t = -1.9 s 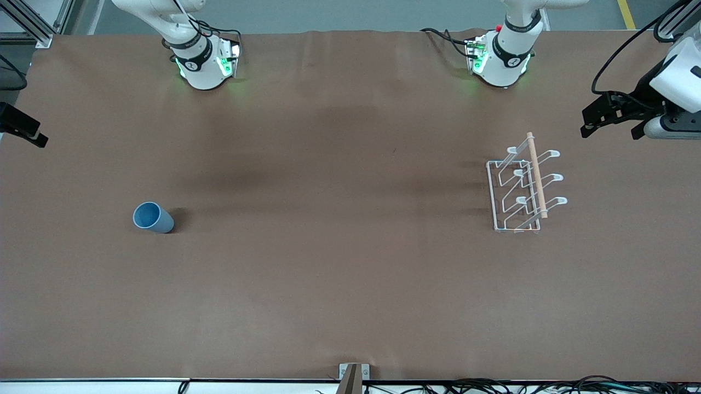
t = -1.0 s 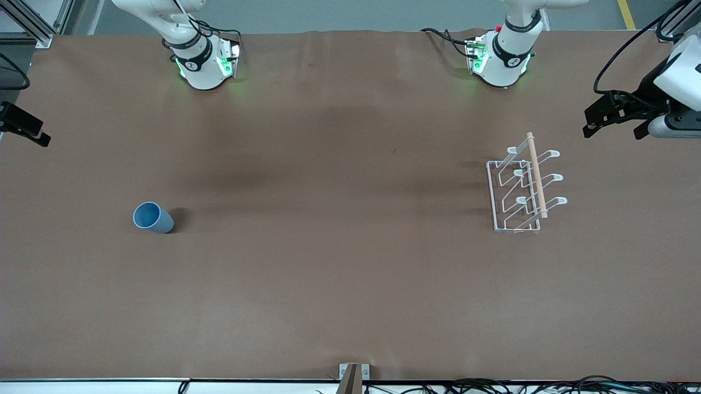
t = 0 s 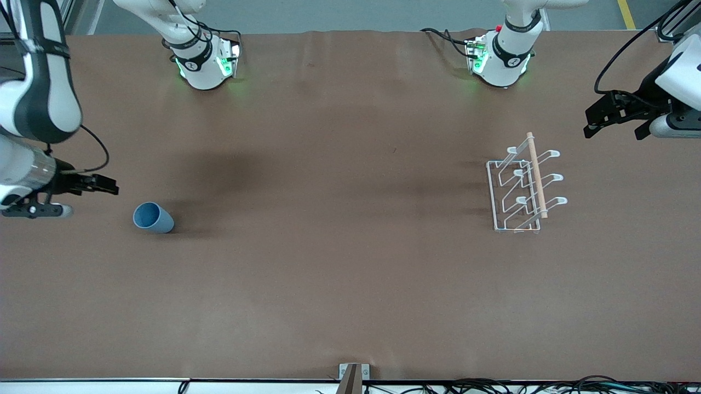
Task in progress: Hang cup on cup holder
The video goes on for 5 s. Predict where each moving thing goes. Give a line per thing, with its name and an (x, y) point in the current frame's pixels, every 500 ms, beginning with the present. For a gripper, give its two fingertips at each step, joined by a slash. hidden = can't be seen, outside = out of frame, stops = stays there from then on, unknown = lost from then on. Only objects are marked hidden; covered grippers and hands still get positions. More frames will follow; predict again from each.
blue cup: (153, 218) (153, 218) (154, 218) (156, 219) (157, 220) (182, 217) (257, 198) (324, 174) (364, 153) (375, 147) (375, 147)
robot's left gripper: (587, 135)/(635, 136) (588, 135)/(635, 137) (587, 136)/(634, 137) (586, 138)/(632, 139) (586, 138)/(632, 140) (587, 138)/(634, 140) (587, 136)/(635, 142) (555, 124)/(596, 151) (471, 110)/(500, 144) (393, 104)/(411, 140) (374, 114)/(390, 150)
robot's right gripper: (81, 191)/(114, 191) (109, 213)/(140, 212) (119, 221)/(146, 221) (136, 221)/(145, 221) (141, 219)/(143, 219) (167, 220)/(168, 220) (250, 205)/(251, 205) (319, 173)/(320, 173) (361, 152)/(361, 152) (368, 146)/(368, 146) (367, 147)/(368, 147)

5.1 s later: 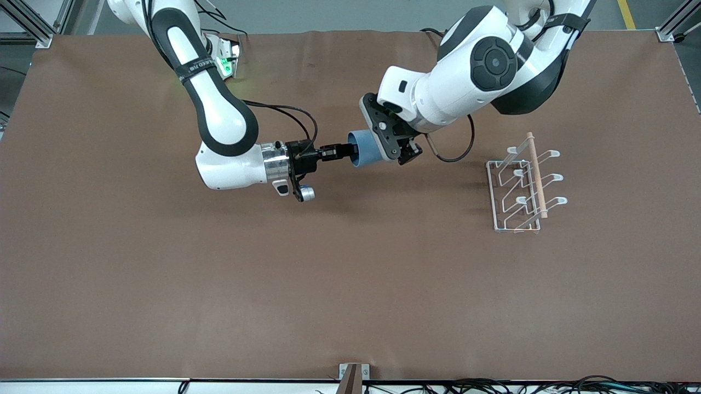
blue cup: (375, 147) (375, 147) (375, 148) (377, 150) (409, 159) (469, 167) (528, 170) (541, 184) (535, 199) (526, 202) (515, 205)
robot's left gripper: (372, 118)/(388, 153) (363, 126)/(379, 161) (365, 134)/(376, 162) (367, 135)/(376, 164) (391, 147)/(401, 175) (465, 160)/(473, 187) (522, 162)/(530, 189) (545, 176)/(545, 203) (546, 190)/(544, 216) (539, 190)/(539, 215) (536, 186)/(541, 215)
robot's right gripper: (367, 147)/(368, 147) (367, 146)/(367, 146) (367, 147)/(367, 147) (367, 147)/(368, 147) (344, 160)/(351, 161) (255, 189)/(267, 192) (147, 192)/(168, 195) (67, 182)/(102, 184) (12, 147)/(57, 153) (6, 131)/(50, 139) (6, 132)/(51, 140)

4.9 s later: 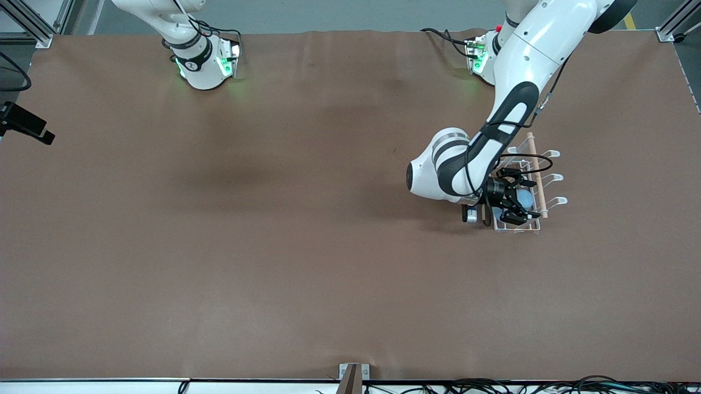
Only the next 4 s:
robot's left gripper: (536, 186)/(540, 214) (537, 183)/(552, 210) (543, 180)/(579, 200) (539, 175)/(585, 181) (545, 165)/(588, 162) (576, 156)/(622, 151) (602, 147)/(649, 144) (597, 146)/(644, 143) (594, 145)/(642, 143)

